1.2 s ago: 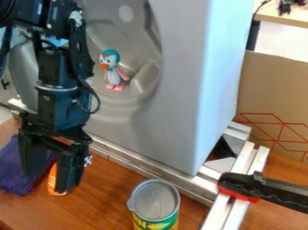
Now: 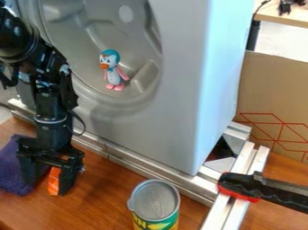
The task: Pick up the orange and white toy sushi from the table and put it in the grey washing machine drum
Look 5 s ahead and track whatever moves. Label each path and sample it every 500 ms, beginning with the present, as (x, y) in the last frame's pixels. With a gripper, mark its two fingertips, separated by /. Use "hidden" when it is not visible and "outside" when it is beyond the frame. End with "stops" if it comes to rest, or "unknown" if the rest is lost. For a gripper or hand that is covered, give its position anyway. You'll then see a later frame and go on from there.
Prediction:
orange and white toy sushi: (61, 179) (61, 179) (62, 179) (60, 182) (51, 149) (42, 110) (37, 80) (44, 70) (60, 69) (79, 71) (83, 72)
black robot gripper: (32, 184)/(66, 192) (36, 180)/(69, 184) (44, 180)/(77, 184) (49, 182)/(75, 187) (42, 148)/(67, 154) (33, 109)/(58, 115) (27, 81)/(52, 84) (34, 73)/(57, 73) (50, 74)/(72, 72) (70, 76)/(90, 71) (71, 76)/(92, 70)

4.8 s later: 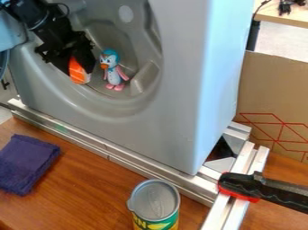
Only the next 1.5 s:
orange and white toy sushi: (80, 70) (87, 76) (91, 80) (95, 84)
black robot gripper: (70, 75)/(90, 71) (73, 76)/(95, 69) (56, 79)/(78, 71) (13, 88)/(38, 79)

